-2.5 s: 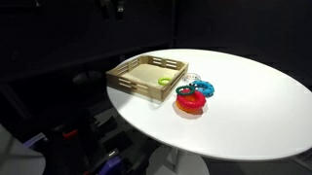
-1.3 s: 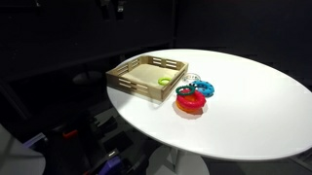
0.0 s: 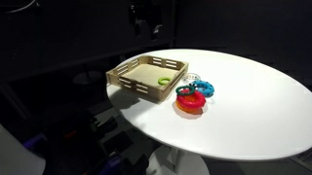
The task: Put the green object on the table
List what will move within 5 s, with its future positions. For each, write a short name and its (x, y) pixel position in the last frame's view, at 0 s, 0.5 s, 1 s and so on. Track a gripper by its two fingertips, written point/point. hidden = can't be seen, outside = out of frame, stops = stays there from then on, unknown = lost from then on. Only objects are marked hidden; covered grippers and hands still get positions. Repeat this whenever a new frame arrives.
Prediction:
gripper: (153, 40)/(139, 37) (161, 49)/(146, 45) (160, 53)/(146, 49) (164, 68)/(150, 62) (165, 76)/(152, 69) (166, 78)/(153, 71) (165, 82)/(153, 75) (164, 82)/(154, 77) (163, 82)/(156, 77) (162, 80)/(158, 78) (161, 79)/(159, 78)

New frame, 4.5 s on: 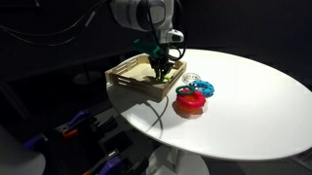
lime green ring: (164, 80) (164, 78) (167, 71) (175, 64) (188, 72) (194, 86) (192, 86) stops
gripper: (162, 81)/(158, 78) (161, 80)/(159, 78) (164, 70)/(161, 69) (171, 63)/(169, 62) (186, 71)/(183, 69) (191, 77)/(185, 73) (191, 77)/(177, 68) (176, 68)/(161, 58) (163, 52)/(147, 44) (152, 23)/(136, 21) (143, 4)/(128, 5)

